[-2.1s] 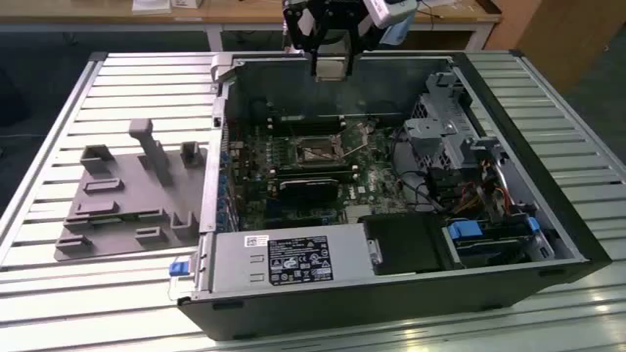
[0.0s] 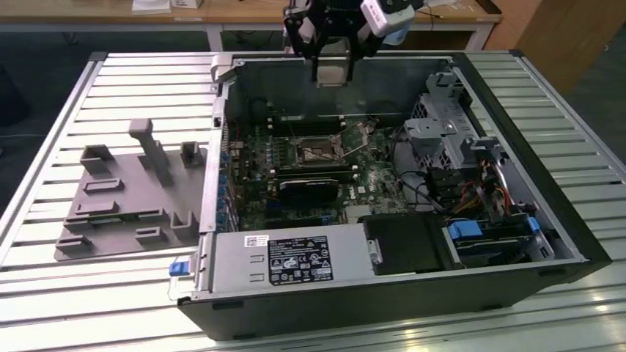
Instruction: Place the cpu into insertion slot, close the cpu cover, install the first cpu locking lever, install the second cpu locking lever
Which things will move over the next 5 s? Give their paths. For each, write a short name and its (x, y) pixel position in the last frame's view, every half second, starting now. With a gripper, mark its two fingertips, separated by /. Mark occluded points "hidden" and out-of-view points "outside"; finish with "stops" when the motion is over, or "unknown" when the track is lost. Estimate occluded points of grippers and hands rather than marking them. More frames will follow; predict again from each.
silver CPU chip: (332, 76) (332, 79) (331, 83) (330, 87) (329, 91) (329, 94) (329, 96) (328, 98) (328, 100) stops
gripper: (344, 85)/(317, 86) (345, 88)/(317, 89) (344, 92)/(316, 92) (342, 96)/(315, 96) (342, 100)/(315, 100) (342, 103)/(315, 101) (343, 106)/(316, 103) (343, 109)/(316, 104) (343, 111)/(317, 105) stops

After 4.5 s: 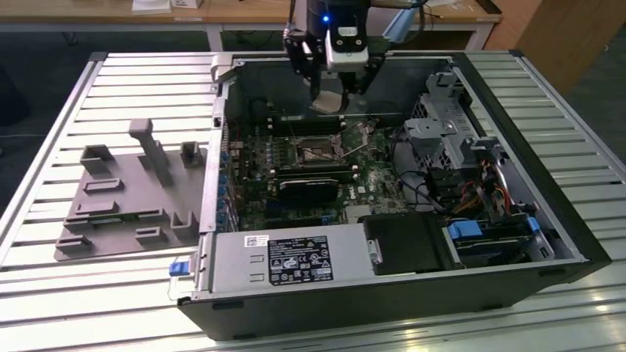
silver CPU chip: (328, 102) (328, 103) (328, 105) (328, 108) (328, 110) (328, 113) (327, 115) (327, 118) (327, 120) stops
gripper: (342, 114)/(317, 106) (342, 116)/(318, 106) (342, 118)/(319, 107) (341, 120)/(320, 108) (340, 123)/(321, 110) (339, 127)/(321, 112) (338, 129)/(322, 114) (337, 132)/(323, 116) (336, 135)/(324, 118) (335, 138)/(325, 121) (334, 140)/(326, 123)

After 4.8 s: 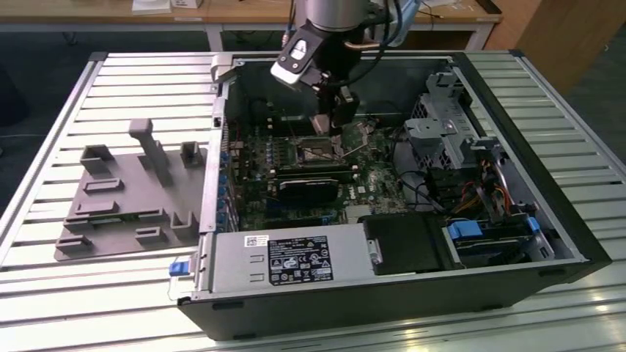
silver CPU chip: (327, 123) (327, 125) (327, 126) (327, 128) (327, 130) (326, 132) (326, 134) (325, 136) stops
gripper: (334, 139)/(325, 122) (333, 142)/(326, 124) (331, 144)/(327, 126) (330, 145)/(327, 127) (331, 147)/(327, 129) (331, 149)/(327, 131) (330, 151)/(326, 133) (330, 150)/(326, 133) (329, 151)/(325, 134) stops

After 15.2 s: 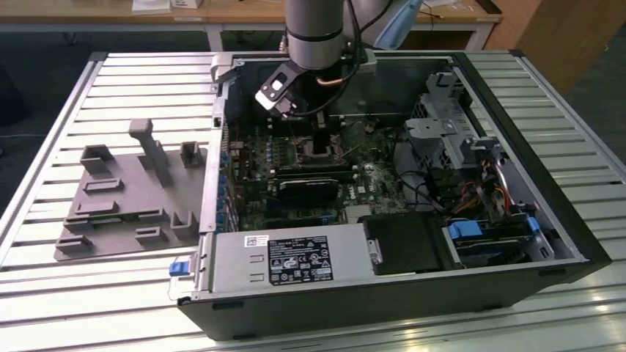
gripper: (320, 157)/(317, 137) (320, 155)/(317, 136) (320, 154)/(318, 138) (320, 151)/(318, 142) (319, 146)/(319, 146) (319, 146)/(319, 146) (319, 145)/(319, 145) (319, 142)/(319, 142) (320, 137)/(320, 137) (320, 132)/(320, 132) (321, 129)/(321, 129)

